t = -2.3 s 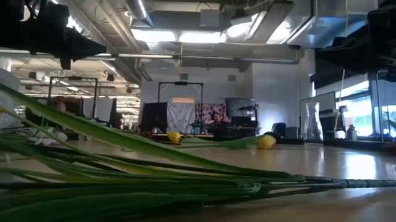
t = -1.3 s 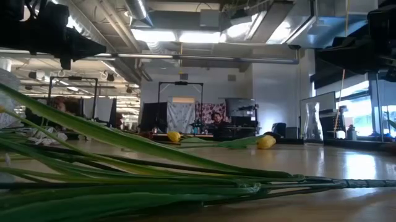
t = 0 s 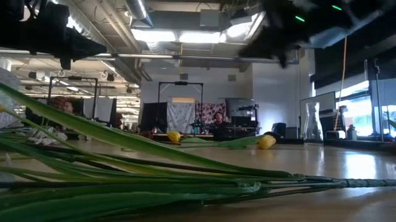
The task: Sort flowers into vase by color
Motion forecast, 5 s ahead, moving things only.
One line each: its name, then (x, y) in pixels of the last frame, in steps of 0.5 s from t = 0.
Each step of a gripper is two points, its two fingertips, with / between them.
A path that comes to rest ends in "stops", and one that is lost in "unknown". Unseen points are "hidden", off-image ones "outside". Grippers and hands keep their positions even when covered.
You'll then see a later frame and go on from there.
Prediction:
yellow tulip: (236, 144) (236, 144) (237, 144) (247, 143) (249, 103) (267, 57) (293, 41) (295, 54) (300, 65) (302, 84) (302, 90)
robot's right gripper: (234, 53)/(235, 54) (219, 91)/(230, 96) (226, 138)/(246, 143) (238, 144)/(244, 145) (237, 113)/(237, 114) (266, 40)/(266, 40) (294, 29)/(294, 29) (290, 40)/(290, 40) (295, 52)/(295, 52) (295, 71)/(302, 69) (294, 59)/(305, 57)

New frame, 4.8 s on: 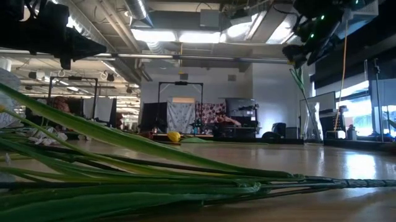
yellow tulip: (205, 140) (205, 140) (205, 140) (205, 140) (207, 140) (217, 141) (226, 143) (230, 143) (230, 143) (231, 142) (237, 90)
robot's right gripper: (296, 66)/(308, 63) (274, 43)/(280, 43) (223, 48)/(224, 51) (203, 103)/(205, 101) (232, 140)/(231, 138) (249, 146)/(248, 146) (284, 131)/(283, 131) (253, 129)/(249, 129) (218, 142)/(215, 140) (218, 148)/(218, 148) (210, 78)/(210, 78)

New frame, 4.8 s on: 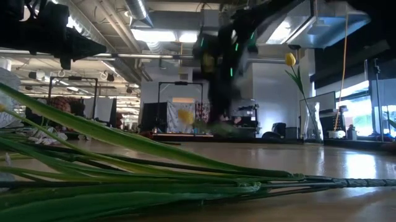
yellow tulip: (226, 128) (252, 32) (296, 42) (299, 50) (302, 58) (305, 70) (306, 84) (306, 85) (309, 84) (311, 84) (313, 83)
robot's right gripper: (209, 123)/(209, 123) (240, 28)/(240, 28) (285, 25)/(285, 24) (304, 29)/(304, 29) (303, 32)/(303, 32) (300, 49)/(301, 49) (297, 59)/(305, 58) (297, 50)/(309, 46) (304, 61)/(315, 59) (329, 55)/(338, 58) (339, 85)/(346, 87)

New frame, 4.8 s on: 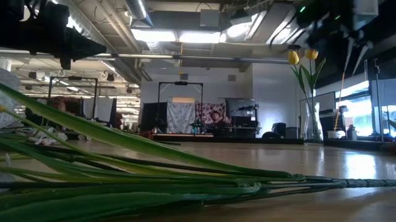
yellow tulip: hidden hidden hidden hidden (328, 141) (315, 144) (312, 145) (274, 97) (260, 42) (262, 6) (277, 1)
dark red tulip: hidden hidden hidden hidden (335, 150) (325, 151) stops
dark red tulip: hidden hidden hidden hidden (337, 146) (327, 148) (324, 149) stops
robot's right gripper: (342, 72)/(350, 75) (363, 100)/(368, 99) outside outside (333, 129)/(333, 129) (279, 123)/(284, 124) (277, 150)/(286, 149) (246, 98)/(247, 98) outside outside outside

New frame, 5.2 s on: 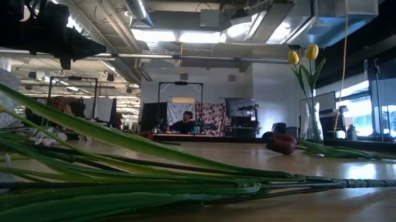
yellow tulip: (283, 0) (295, 28) (295, 40) (295, 45) (296, 48) (297, 48) (301, 51) (301, 57) (298, 58) (299, 63) (303, 71)
robot's right gripper: outside (293, 6)/(293, 6) (293, 15)/(293, 15) (295, 27)/(295, 27) (291, 29)/(291, 29) (291, 22)/(291, 22) (292, 32)/(292, 32) (285, 33)/(285, 33) (286, 49)/(286, 49) (288, 34)/(288, 34) (291, 51)/(292, 51)

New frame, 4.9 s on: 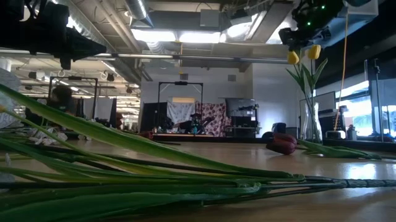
yellow tulip: (303, 70) (305, 76) (307, 81) (309, 85) (308, 85) (308, 85) (308, 85) hidden hidden hidden (308, 85)
robot's left gripper: (106, 50)/(106, 50) (106, 50)/(106, 50) (106, 50)/(106, 50) (106, 50)/(106, 50) (106, 50)/(106, 50) (105, 36)/(105, 36) stops
robot's right gripper: (290, 49)/(291, 49) (289, 55)/(298, 53) (294, 47)/(304, 46) (293, 34)/(301, 33) (288, 6)/(286, 10) (310, 15)/(292, 28) (311, 114)/(299, 116) (308, 157)/(306, 155) (317, 151)/(311, 148) (304, 156)/(303, 156) (257, 22)/(256, 23)

